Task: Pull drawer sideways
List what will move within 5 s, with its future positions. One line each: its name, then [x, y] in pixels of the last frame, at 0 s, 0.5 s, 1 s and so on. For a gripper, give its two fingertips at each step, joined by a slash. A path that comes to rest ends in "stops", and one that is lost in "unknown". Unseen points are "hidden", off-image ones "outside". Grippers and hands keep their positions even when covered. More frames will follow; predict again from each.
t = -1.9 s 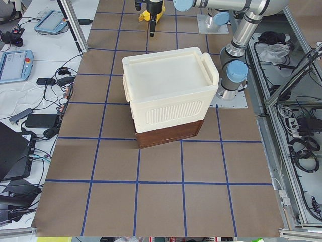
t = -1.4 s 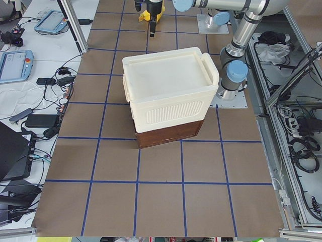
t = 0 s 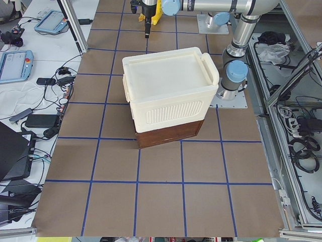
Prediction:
black two-finger gripper: [147, 38]/[147, 35] [148, 47]/[148, 43] [147, 57]/[147, 54] [146, 69]/[146, 65] [144, 79]/[144, 75] [144, 81]/[144, 77] [143, 84]/[143, 80] [143, 86]/[143, 82] [144, 88]/[144, 84] stops

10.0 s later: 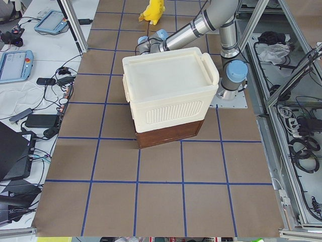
black two-finger gripper: [145, 90]/[145, 88] [145, 88]/[145, 86] [146, 85]/[146, 83] [146, 84]/[146, 82] [146, 84]/[146, 82] [146, 83]/[146, 81] [146, 80]/[146, 78] [145, 79]/[145, 77] [145, 79]/[145, 77] [147, 80]/[147, 78] [148, 82]/[148, 80]

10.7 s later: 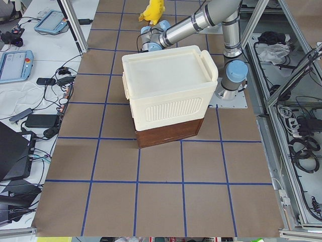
black two-finger gripper: [147, 80]/[147, 78] [147, 78]/[147, 76] [147, 77]/[147, 75] [147, 75]/[147, 73] [148, 75]/[147, 73] [148, 76]/[147, 72] [149, 68]/[149, 64] [151, 58]/[150, 54] [152, 47]/[151, 44] [151, 35]/[151, 32] [152, 35]/[152, 32]

